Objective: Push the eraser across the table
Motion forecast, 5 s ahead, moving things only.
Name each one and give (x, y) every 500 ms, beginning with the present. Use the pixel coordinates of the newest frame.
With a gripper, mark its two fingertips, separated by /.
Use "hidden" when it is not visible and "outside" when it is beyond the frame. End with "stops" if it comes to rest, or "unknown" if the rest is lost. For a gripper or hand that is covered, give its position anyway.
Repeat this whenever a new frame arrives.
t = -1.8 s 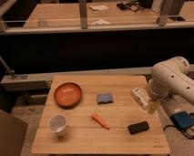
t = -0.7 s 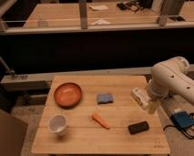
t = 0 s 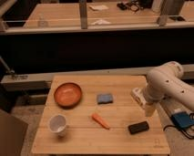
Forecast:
robot's right gripper: (147, 116)/(140, 94) (145, 118)/(138, 99) (143, 121)/(137, 103) (143, 122)/(137, 108) (143, 122)/(139, 112) (144, 126)/(140, 117) (144, 128)/(141, 122) (143, 129)/(141, 126) (140, 130)/(139, 127) (138, 129)/(137, 126) (136, 129)/(135, 126)

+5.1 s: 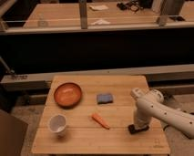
black eraser: (139, 127) (137, 127) (137, 127) (135, 126) (133, 125) (131, 124) stops
robot's right gripper: (136, 129)/(134, 126) (134, 129)/(133, 126) (132, 128)/(131, 125) (131, 127)/(129, 124) (130, 127)/(129, 124) (128, 125)/(126, 122) (125, 123)/(124, 121) stops

